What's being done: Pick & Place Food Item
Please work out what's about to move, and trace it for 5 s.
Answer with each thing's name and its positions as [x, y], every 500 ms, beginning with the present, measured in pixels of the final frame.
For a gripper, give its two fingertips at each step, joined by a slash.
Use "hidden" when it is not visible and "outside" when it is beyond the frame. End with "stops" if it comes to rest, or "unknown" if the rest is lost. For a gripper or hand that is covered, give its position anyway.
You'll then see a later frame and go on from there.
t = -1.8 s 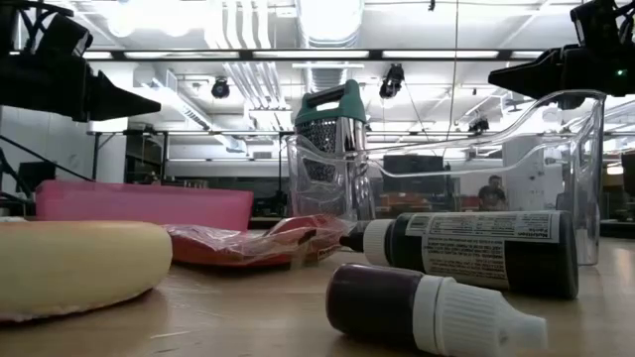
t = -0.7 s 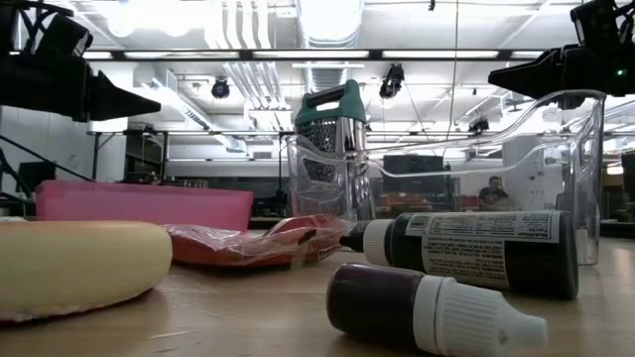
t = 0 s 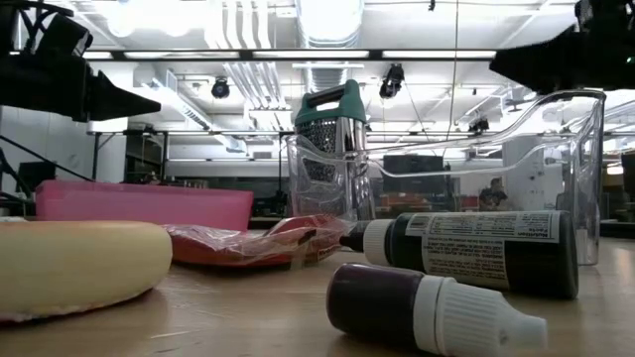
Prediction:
robot's right gripper: [494, 56]/[488, 65] [497, 49]/[486, 68] [487, 65]/[477, 91] [499, 39]/[478, 74] [484, 41]/[471, 76] [479, 51]/[470, 99] [447, 14]/[442, 63] [410, 48]/[434, 86] [434, 55]/[476, 73] [502, 63]/[554, 72] [604, 96]/outside

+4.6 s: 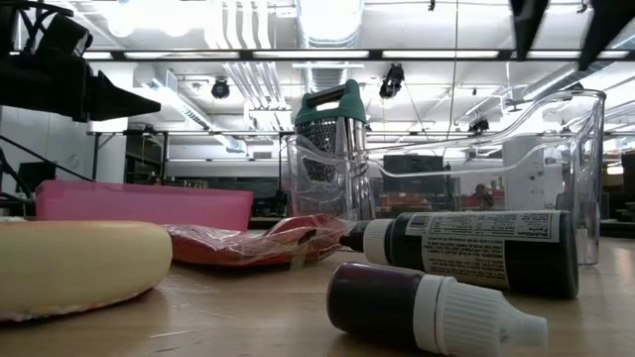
clear plastic bin: [449, 188] [449, 188] [449, 188] [440, 188] stops
robot's right gripper: [521, 64]/[579, 71] [613, 109]/outside outside outside outside outside outside outside outside outside outside

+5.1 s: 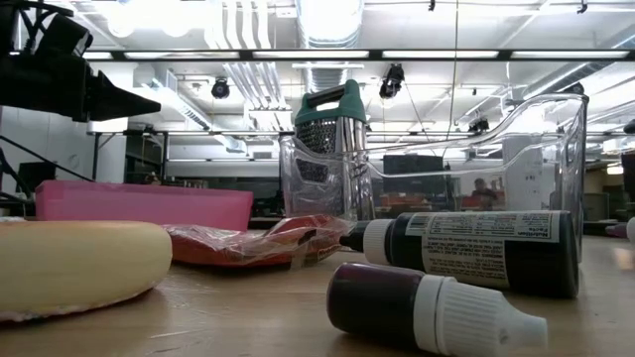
clear plastic bin: [436, 188] [436, 188] [436, 188] [436, 188] [436, 188] [436, 188] [436, 183] [443, 174] [458, 190] stops
dark squeeze bottle with purple tip: [630, 231] [629, 220] [606, 118] [558, 73] [483, 93] [423, 119] [428, 171] [441, 202] [450, 210] [456, 213] [456, 216]
robot's right gripper: outside outside outside [558, 78]/[580, 84] [468, 98]/[484, 103] [424, 125]/[437, 130] [428, 178]/[441, 183] [444, 215]/[457, 218] [450, 213]/[464, 219] [455, 211]/[465, 217] [476, 209]/[468, 212]

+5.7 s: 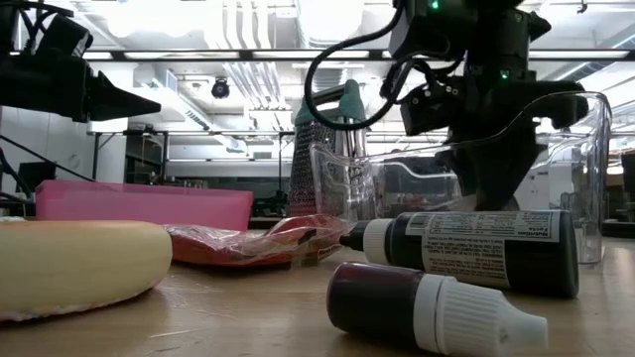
robot's right gripper: [482, 230]/[472, 230] [484, 236]/[474, 236] [482, 237]/[473, 236] [480, 238]/[469, 236] [478, 237]/[465, 236] [475, 234]/[463, 234] [468, 187]/[459, 193] [455, 104]/[444, 112] [552, 39]/[518, 64] outside outside

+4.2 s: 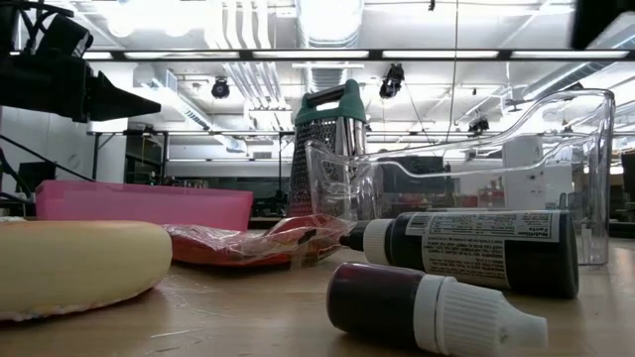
robot's right gripper: [629, 13]/[577, 50] outside outside outside outside outside outside outside outside outside outside

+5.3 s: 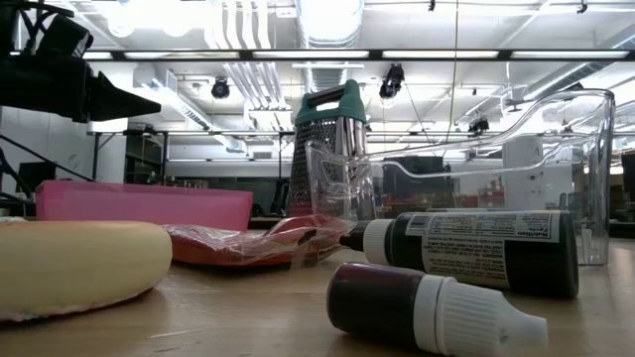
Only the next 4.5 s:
clear plastic bin: [461, 189] [461, 189] [461, 189] [461, 189] [461, 189] [467, 190] [477, 191] [481, 192] stops
dark squeeze bottle with purple tip: [459, 227] [459, 227] [459, 227] [459, 227] [459, 227] [464, 227] [472, 227] stops
small dropper bottle with white cap: hidden [554, 4] [481, 57] [478, 114] [488, 164] [491, 184] hidden hidden hidden hidden
robot's right gripper: outside [548, 4]/[542, 11] [476, 62]/[473, 65] [475, 116]/[472, 120] [484, 169]/[483, 172] [497, 201]/[501, 205] [525, 230]/[529, 235] [518, 242]/[524, 247] [512, 242]/[525, 251] [511, 242]/[524, 251]

